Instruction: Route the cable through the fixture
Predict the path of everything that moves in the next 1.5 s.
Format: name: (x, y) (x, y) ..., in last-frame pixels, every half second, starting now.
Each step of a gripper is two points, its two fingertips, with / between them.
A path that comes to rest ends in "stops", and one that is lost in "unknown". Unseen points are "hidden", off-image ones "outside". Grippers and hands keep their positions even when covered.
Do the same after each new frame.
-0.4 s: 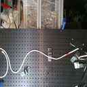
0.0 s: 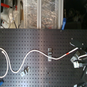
robot's right gripper: (86, 28)/(86, 27) (83, 27)/(83, 26) (78, 25)/(78, 24) (72, 26)/(72, 25)

